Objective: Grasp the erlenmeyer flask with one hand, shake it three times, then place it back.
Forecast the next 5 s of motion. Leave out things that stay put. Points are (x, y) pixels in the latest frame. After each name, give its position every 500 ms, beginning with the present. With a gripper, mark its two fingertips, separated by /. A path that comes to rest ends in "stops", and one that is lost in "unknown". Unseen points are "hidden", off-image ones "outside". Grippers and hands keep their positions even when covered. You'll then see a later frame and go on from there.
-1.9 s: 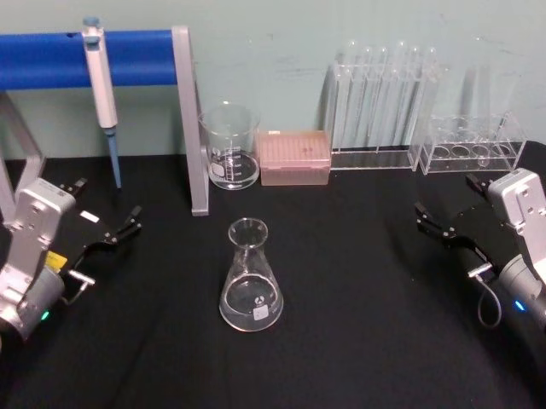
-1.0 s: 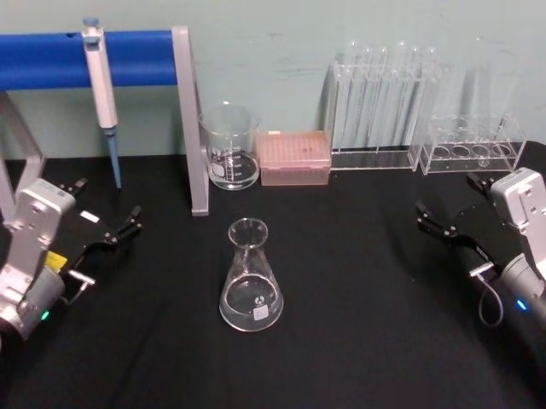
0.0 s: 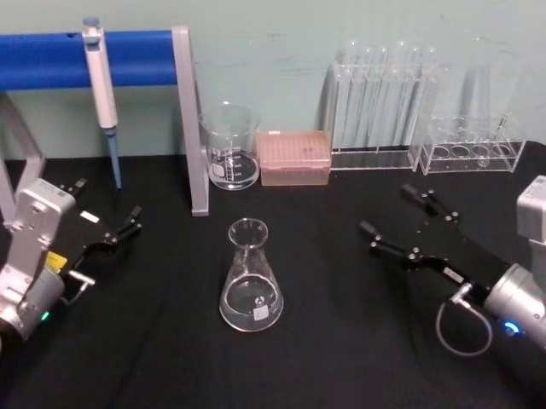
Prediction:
robot's right gripper: (364, 229)/(404, 193) (310, 258)/(342, 213) (279, 270)/(305, 223) (267, 272)/(292, 226) (258, 272)/(282, 226) (248, 271)/(272, 225) (240, 272)/(263, 226) (237, 271)/(259, 226) (236, 268)/(258, 222) stops

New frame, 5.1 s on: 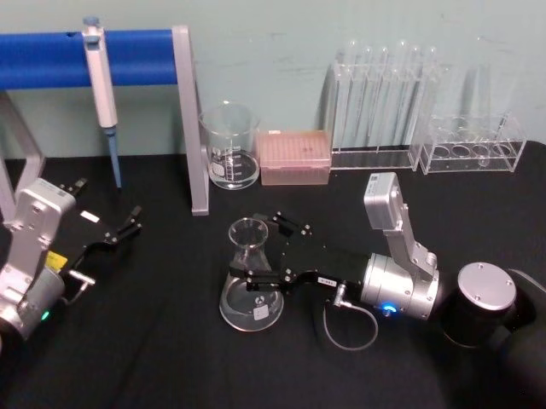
glass erlenmeyer flask: (251, 279) (251, 279) (252, 278) (248, 272) (247, 259) (267, 226) (296, 211) (299, 213) (258, 228) (233, 237) (238, 238)
robot's right gripper: (235, 266)/(257, 221) (237, 258)/(252, 228) (240, 253)/(251, 233) (240, 253)/(250, 233) (235, 235)/(246, 213) (259, 195)/(276, 174) (295, 181)/(314, 164) (303, 181)/(323, 165) (262, 194)/(281, 175) (197, 220)/(213, 197) (224, 209)/(241, 187)

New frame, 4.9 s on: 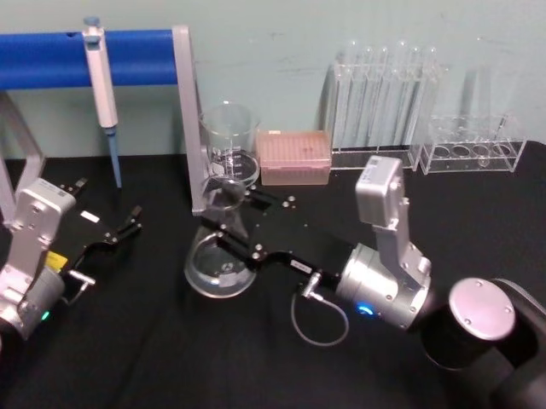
glass erlenmeyer flask: (221, 242) (306, 222) (391, 203) (369, 204) (277, 220) (238, 234) (239, 230) (310, 203) (359, 194) (333, 199) (275, 211)
robot's right gripper: (212, 213)/(229, 191) (305, 179)/(328, 163) (389, 171)/(416, 160) (364, 173)/(389, 161) (266, 192)/(287, 175) (203, 215)/(222, 195) (223, 203)/(243, 183) (306, 172)/(328, 156) (357, 164)/(381, 150) (332, 167)/(356, 152) (265, 183)/(285, 165)

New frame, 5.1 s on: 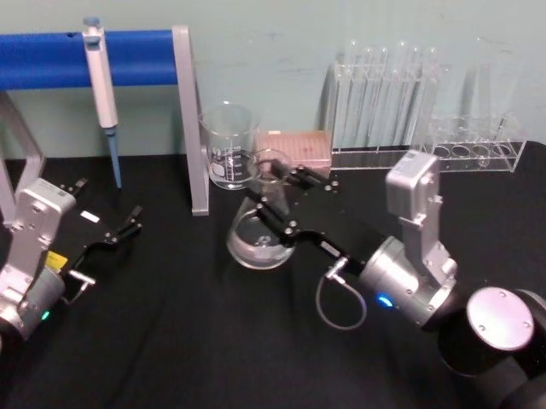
glass erlenmeyer flask: (264, 214) (238, 227) (233, 233) (232, 249) (230, 264) (235, 271) (236, 277) (236, 281) stops
robot's right gripper: (254, 187)/(274, 169) (227, 200)/(246, 180) (221, 206)/(239, 186) (214, 224)/(231, 202) (216, 241)/(231, 219) (222, 248)/(235, 226) (222, 254)/(236, 232) (221, 258)/(234, 236) (222, 262)/(235, 241) stops

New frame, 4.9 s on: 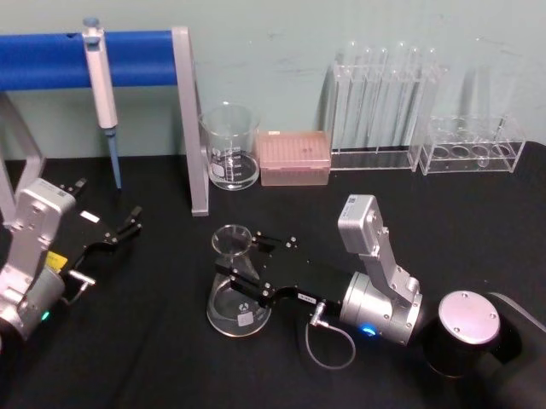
robot's right gripper: (223, 264)/(236, 242) (223, 264)/(236, 243) (221, 270)/(238, 242) (216, 279)/(244, 232) (216, 278)/(245, 231) (220, 280)/(249, 233) (245, 291)/(276, 245) (300, 255)/(341, 217) (332, 225)/(379, 196) (352, 218)/(399, 196) (356, 222)/(403, 204)

